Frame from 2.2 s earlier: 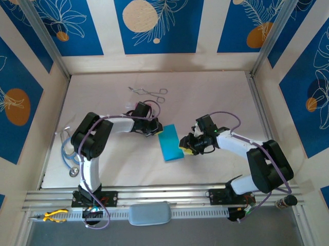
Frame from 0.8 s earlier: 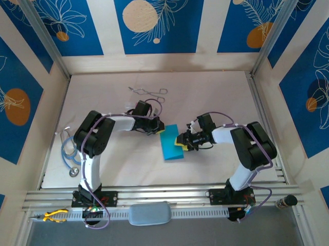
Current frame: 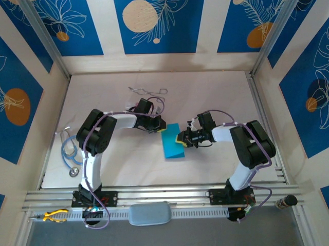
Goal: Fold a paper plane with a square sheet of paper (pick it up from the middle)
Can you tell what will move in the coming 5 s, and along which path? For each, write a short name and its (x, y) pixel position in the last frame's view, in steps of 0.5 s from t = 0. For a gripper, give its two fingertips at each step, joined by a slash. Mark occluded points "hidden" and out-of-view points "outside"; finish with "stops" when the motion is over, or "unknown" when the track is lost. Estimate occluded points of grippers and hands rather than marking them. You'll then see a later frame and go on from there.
folded turquoise paper: (172, 141) (170, 141) (170, 142) (170, 143) (169, 143) (165, 140) stops
robot's left gripper: (165, 129)/(166, 128) (159, 122)/(165, 120) (133, 118)/(144, 117) (128, 129)/(139, 130) (132, 132)/(141, 134) (139, 132)/(146, 134) (145, 130)/(151, 134) (151, 137)/(157, 144) (160, 144)/(166, 155) (165, 148)/(170, 160) (166, 146)/(170, 153)
robot's right gripper: (176, 141)/(178, 142) (176, 142)/(176, 142) (173, 142)/(173, 142) (177, 146)/(177, 146) (174, 146)/(174, 146) (169, 142)/(169, 142) (166, 138)/(169, 140) (167, 136)/(168, 137) stops

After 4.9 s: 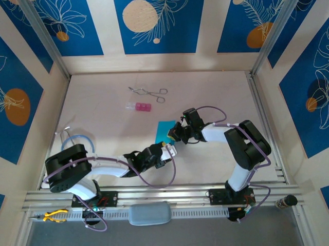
folded turquoise paper: (166, 139) (166, 139) (166, 139) (167, 139) (168, 138) (169, 138) (168, 138) (168, 138) (169, 137) (168, 133) (169, 133)
robot's left gripper: (166, 146)/(170, 154) (166, 147)/(169, 152) (167, 149)/(168, 150) (167, 146)/(167, 147) (170, 143)/(170, 143) (171, 144)/(171, 144) (171, 144)/(171, 144) (170, 143)/(170, 143) (169, 141)/(169, 141) (169, 140)/(169, 140) (170, 139)/(170, 139)
robot's right gripper: (169, 136)/(169, 136) (169, 135)/(169, 136) (169, 136)/(169, 136) (170, 134)/(174, 137) (182, 138)/(185, 141) (179, 148)/(179, 148) (176, 149)/(176, 149) (176, 149)/(176, 149) (178, 148)/(178, 148) (176, 148)/(176, 148) (172, 145)/(172, 145)

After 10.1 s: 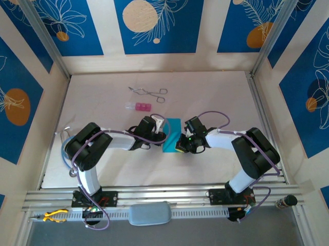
robot's right gripper: (177, 149)/(177, 149) (177, 149)/(177, 149) (176, 141)/(176, 141) (171, 135)/(171, 135) (171, 139)/(171, 139) (172, 136)/(172, 136) (175, 137)/(175, 137) (179, 132)/(179, 132) (182, 134)/(182, 134) (177, 133)/(177, 133) (176, 138)/(176, 138)

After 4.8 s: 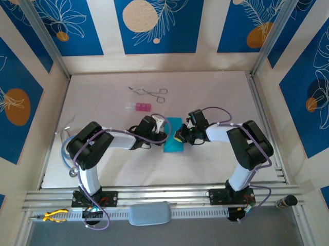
robot's left gripper: (166, 137)/(166, 137) (166, 137)/(166, 137) (166, 137)/(166, 137) (165, 133)/(167, 133) (173, 142)/(173, 142) (172, 146)/(172, 146) (168, 149)/(169, 149) (165, 152)/(165, 152) (171, 141)/(172, 141) (169, 146)/(170, 146) (165, 149)/(166, 149)

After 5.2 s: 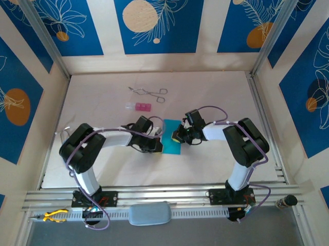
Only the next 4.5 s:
robot's left gripper: (162, 151)/(162, 151) (166, 142)/(166, 142) (164, 146)/(164, 146) (164, 146)/(164, 146) (164, 146)/(164, 146) (164, 146)/(164, 146) (164, 146)/(164, 146) (164, 146)/(164, 146) (167, 139)/(168, 138) (174, 143)/(174, 143)
robot's right gripper: (174, 138)/(174, 138) (174, 138)/(174, 138) (174, 138)/(174, 138) (169, 142)/(169, 142) (170, 143)/(170, 143) (176, 138)/(176, 138) (183, 132)/(183, 132) (177, 137)/(177, 137) stops

